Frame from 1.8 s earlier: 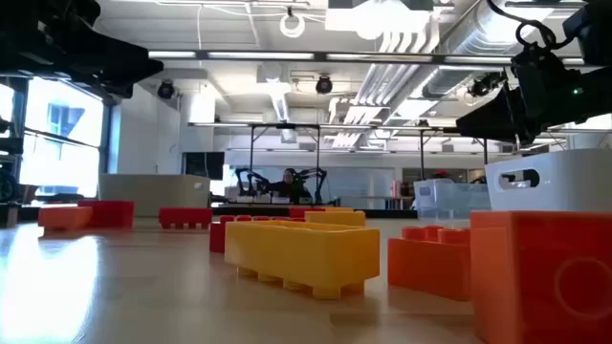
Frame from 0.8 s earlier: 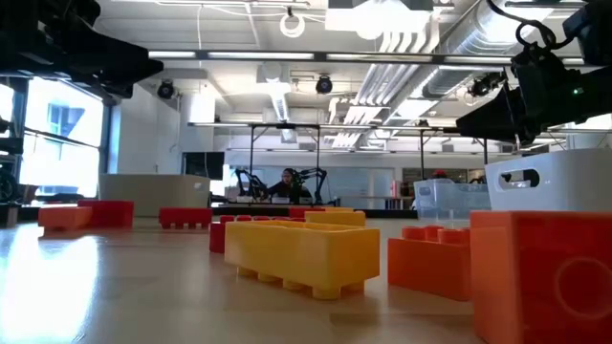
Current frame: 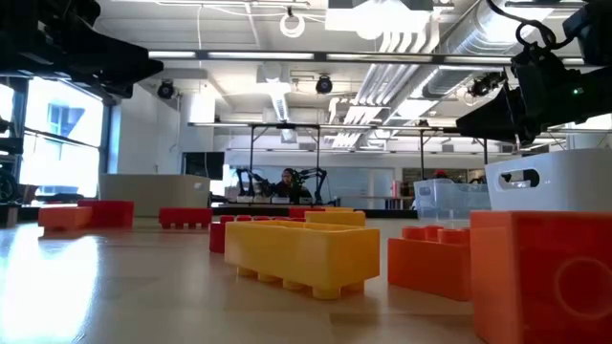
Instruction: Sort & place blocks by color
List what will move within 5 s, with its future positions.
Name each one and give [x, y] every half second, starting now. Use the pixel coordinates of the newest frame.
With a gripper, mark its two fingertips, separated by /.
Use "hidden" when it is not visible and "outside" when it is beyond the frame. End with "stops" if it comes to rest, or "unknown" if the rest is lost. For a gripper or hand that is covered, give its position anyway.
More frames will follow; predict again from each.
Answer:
robot's left gripper: [163, 65]/[149, 54] [163, 65]/[149, 54] [163, 65]/[149, 54] [163, 66]/[149, 54] [163, 65]/[149, 54] [165, 55]/[153, 43] [167, 58]/[156, 47] [166, 60]/[156, 49] [167, 63]/[158, 50] [166, 76]/[156, 63] [165, 84]/[157, 71]
robot's right gripper: [455, 127]/[459, 134] [455, 127]/[459, 134] [455, 127]/[459, 134] [455, 127]/[459, 134] [455, 127]/[459, 134] [455, 102]/[454, 113] outside/[448, 21] outside/[397, 13] [351, 54]/[351, 62] [331, 127]/[328, 131] [312, 165]/[308, 168]

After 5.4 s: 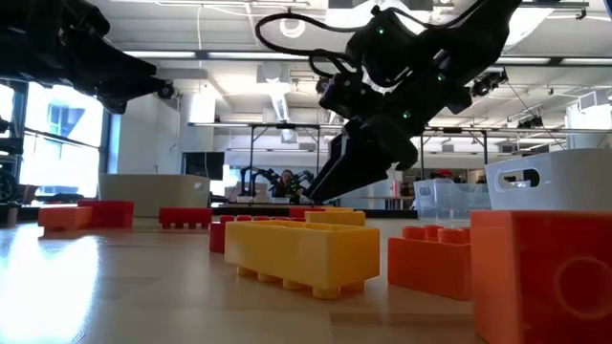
small yellow block: [335, 223] [335, 223] [334, 222] [325, 201] [306, 153] [345, 122] [391, 116] [440, 137] [450, 158] [448, 175] [452, 191]
robot's left gripper: [165, 85]/[157, 72] [165, 85]/[157, 73] [164, 90]/[156, 78] [164, 89]/[156, 78] [163, 94]/[155, 83] [160, 107]/[151, 97] [156, 116]/[147, 106] [155, 118]/[148, 104] [159, 109]/[151, 94] stops
robot's right gripper: [313, 201]/[307, 198] [318, 222]/[313, 216] [323, 227]/[321, 224] [302, 203]/[304, 202] [294, 153]/[300, 149] [332, 110]/[340, 105] [385, 123]/[393, 118] [436, 145]/[443, 141] [442, 169]/[449, 166] [439, 185]/[447, 183] [438, 182]/[451, 178]

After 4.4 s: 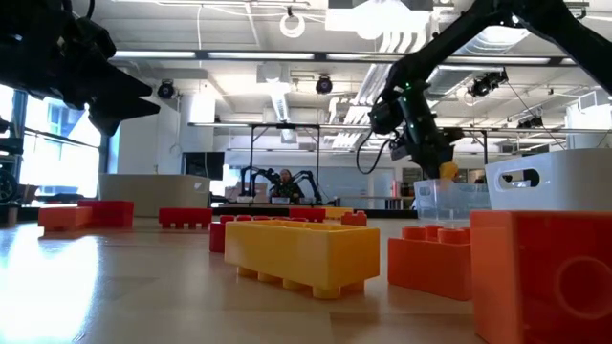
small yellow block: [447, 172] [451, 187] [455, 203] [457, 212] stops
red block: [185, 218] [185, 218] [185, 218] [185, 218] [185, 218] [185, 218] [186, 216] [191, 206] [197, 196] [202, 179] [195, 150]
robot's left gripper: [159, 109]/[151, 94] [159, 109]/[151, 94] [161, 94]/[154, 81] [180, 111]/[176, 105] [186, 148]/[183, 146] [186, 180]/[183, 180] [187, 206]/[184, 209] [186, 221]/[184, 227] [190, 221]/[190, 223] [205, 185]/[206, 186] [196, 150]/[200, 151]
robot's right gripper: [440, 184]/[447, 181] [438, 185]/[450, 181] [433, 153]/[445, 149] [411, 113]/[425, 112] [400, 104]/[414, 104] [398, 103]/[410, 103] [398, 103]/[411, 103] [398, 103]/[411, 103] [389, 95]/[401, 97] [368, 70]/[375, 77] [361, 44]/[363, 57]

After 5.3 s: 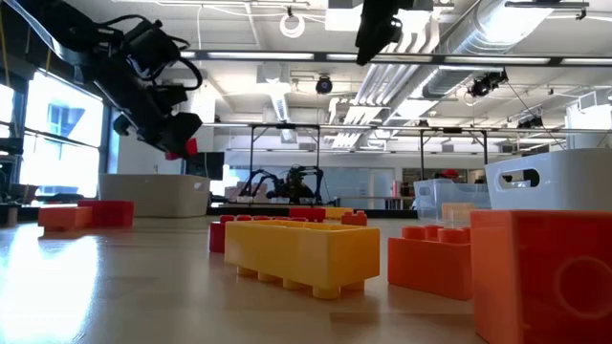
red block: [182, 149] [173, 159] hidden hidden hidden hidden hidden hidden hidden hidden hidden
orange block: [437, 263] [437, 263] [437, 263] [437, 263] [437, 263] [437, 263] [437, 263] [437, 258] [422, 215] [407, 143] [417, 123]
robot's left gripper: [180, 155]/[185, 156] [172, 165]/[177, 166] [169, 166]/[179, 167] [187, 152]/[197, 149] [198, 138]/[206, 130] [197, 138]/[204, 129] [197, 138]/[204, 130] stops
robot's right gripper: [360, 50]/[361, 65] [370, 85]/[362, 104] [384, 59]/[362, 88] [425, 9]/[383, 53] [438, 20]/[384, 58] [460, 114]/[389, 133] [491, 241]/[408, 230] [474, 264]/[430, 255] [426, 205]/[402, 200] [409, 146]/[403, 139] [421, 127]/[422, 120]

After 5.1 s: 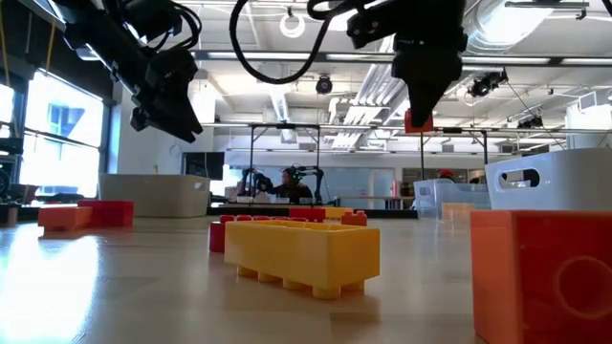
orange block: [419, 120] [427, 111] [509, 127] [549, 147] hidden hidden hidden hidden hidden hidden hidden
robot's left gripper: [194, 140]/[200, 133] [194, 141]/[200, 133] [194, 141]/[200, 133] [194, 140]/[200, 133] [195, 140]/[201, 133] [195, 140]/[201, 133] [196, 138]/[200, 129] [173, 124]/[171, 116] [144, 128]/[133, 123] [141, 134]/[130, 130] [130, 165]/[118, 164]
robot's right gripper: [419, 124]/[420, 117] [430, 115]/[431, 108] [518, 120]/[522, 116] [558, 174]/[564, 172] [577, 209]/[586, 207] [556, 195]/[569, 193] [525, 153]/[539, 151] [491, 128]/[506, 128] [490, 128]/[505, 128] [487, 127]/[502, 127] [485, 127]/[499, 126]

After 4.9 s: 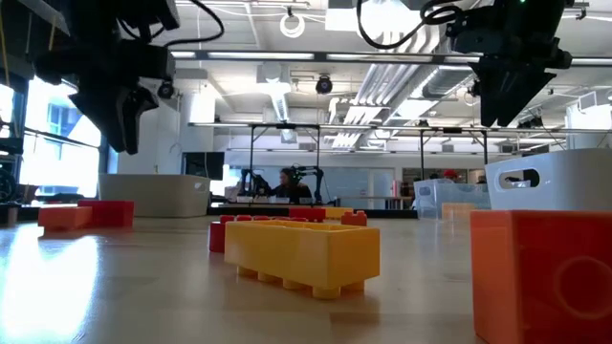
red block: [105, 214] [105, 214] [105, 214] [104, 213] [138, 196] [164, 161] [186, 144] [186, 152] [183, 161] hidden hidden
robot's left gripper: [133, 154]/[122, 152] [116, 195]/[102, 197] [112, 206]/[98, 210] [101, 217]/[94, 219] [137, 203]/[132, 205] [167, 165]/[165, 167] [187, 146]/[189, 148] [180, 156]/[183, 157] [177, 174]/[180, 175] [173, 191]/[177, 193] [168, 195]/[174, 197]
robot's right gripper: [486, 127]/[501, 127] [485, 127]/[499, 126] [482, 127]/[496, 126] [481, 126]/[496, 126] [476, 125]/[491, 126] [463, 122]/[477, 124] [462, 121]/[476, 124] [438, 116]/[453, 119] [404, 112]/[419, 117] [383, 112]/[398, 118] [351, 119]/[363, 125]

